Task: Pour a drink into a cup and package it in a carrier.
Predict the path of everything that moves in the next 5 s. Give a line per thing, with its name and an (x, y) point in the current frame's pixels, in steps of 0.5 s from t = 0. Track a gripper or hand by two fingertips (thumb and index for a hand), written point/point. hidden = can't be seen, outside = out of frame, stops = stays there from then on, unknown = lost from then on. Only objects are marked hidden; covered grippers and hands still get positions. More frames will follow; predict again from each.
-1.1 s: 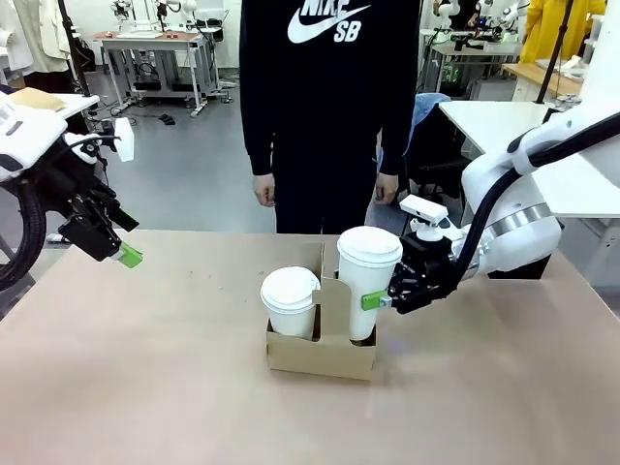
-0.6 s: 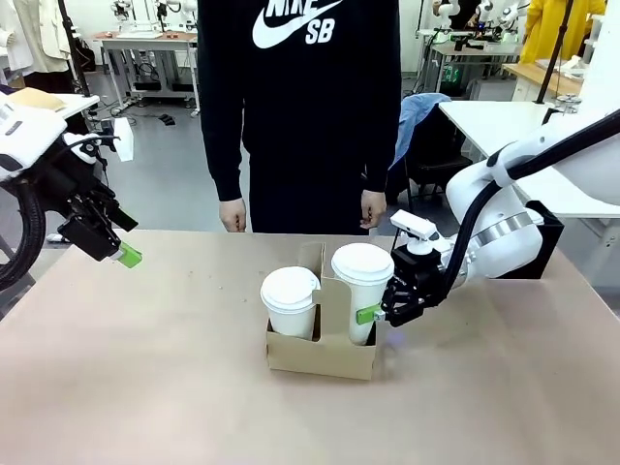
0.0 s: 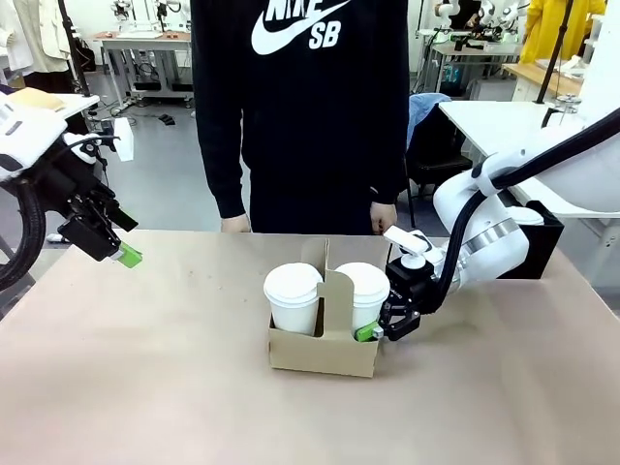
white lidded paper cup: (357, 309) (357, 312) (356, 313) (356, 313) (356, 313) (356, 313) (356, 313) (356, 313) (359, 226) (440, 187) (521, 147)
white lidded paper cup: (294, 308) (294, 310) (294, 311) (294, 311) (294, 311) (294, 311) (295, 311) (295, 311) (314, 222) (397, 185) (481, 147)
brown cardboard cup carrier: (324, 323) (323, 324) (323, 325) (323, 325) (323, 325) (323, 325) (323, 325) (323, 325) (332, 239) (416, 198) (500, 156)
right gripper: (356, 335)/(353, 303) (378, 321)/(356, 282) (421, 300)/(396, 264) (492, 284)/(484, 254) (519, 283)/(514, 254) stops
hand on the left: (248, 238)/(241, 244) (276, 233)/(268, 237) (284, 230)/(276, 233) (283, 232)/(276, 235) (282, 232)/(275, 235) (288, 226)/(281, 231) (305, 230)/(294, 241) (330, 268)/(310, 285) (358, 177)/(353, 188) (438, 141)/(433, 151) (518, 104)/(514, 115)
hand on the right: (375, 232)/(381, 236) (405, 230)/(411, 236) (410, 232)/(416, 237) (395, 232)/(401, 235) (400, 233)/(406, 236) (399, 233)/(405, 236) (394, 223)/(400, 228) (379, 201)/(384, 206) (380, 187)/(385, 193) outside outside

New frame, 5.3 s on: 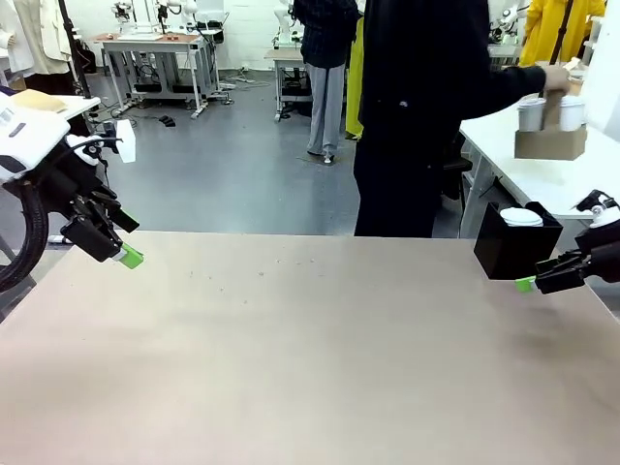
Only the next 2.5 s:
white lidded paper cup: (570, 124) (584, 127) (596, 130) stops
white lidded paper cup: (531, 125) (551, 128) (567, 130) stops
brown cardboard cup carrier: (550, 131) (566, 132) (579, 134) stops
hand on the left: (566, 82)/(563, 93) (588, 92)/(589, 99) (592, 109)/(595, 115) (519, 156)/(517, 166) (471, 182)/(465, 191) (452, 188)/(446, 196)

